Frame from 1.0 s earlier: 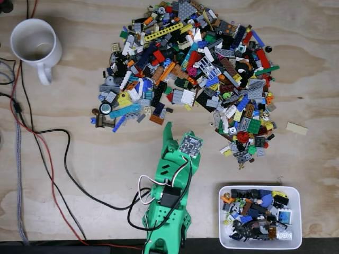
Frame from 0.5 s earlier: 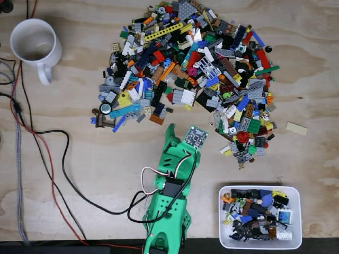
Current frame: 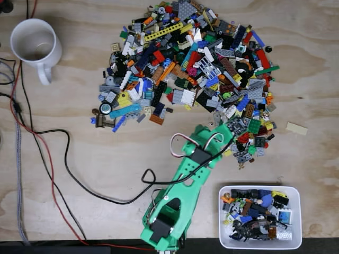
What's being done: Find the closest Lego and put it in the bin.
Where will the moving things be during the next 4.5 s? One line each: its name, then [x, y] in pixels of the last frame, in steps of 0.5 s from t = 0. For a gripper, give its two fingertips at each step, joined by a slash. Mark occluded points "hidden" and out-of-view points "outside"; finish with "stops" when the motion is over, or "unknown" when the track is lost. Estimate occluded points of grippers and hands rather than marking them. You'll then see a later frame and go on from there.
small white Lego plate: [225, 150] hidden hidden hidden hidden hidden hidden hidden hidden [246, 200]
gripper: [209, 148]/[204, 139] [215, 171]/[214, 163] [216, 163]/[215, 157] [220, 163]/[220, 155] [222, 158]/[222, 155] [218, 153]/[217, 151] [245, 177]/[245, 174] [253, 212]/[257, 200] [225, 142]/[220, 135] [190, 124]/[182, 120]

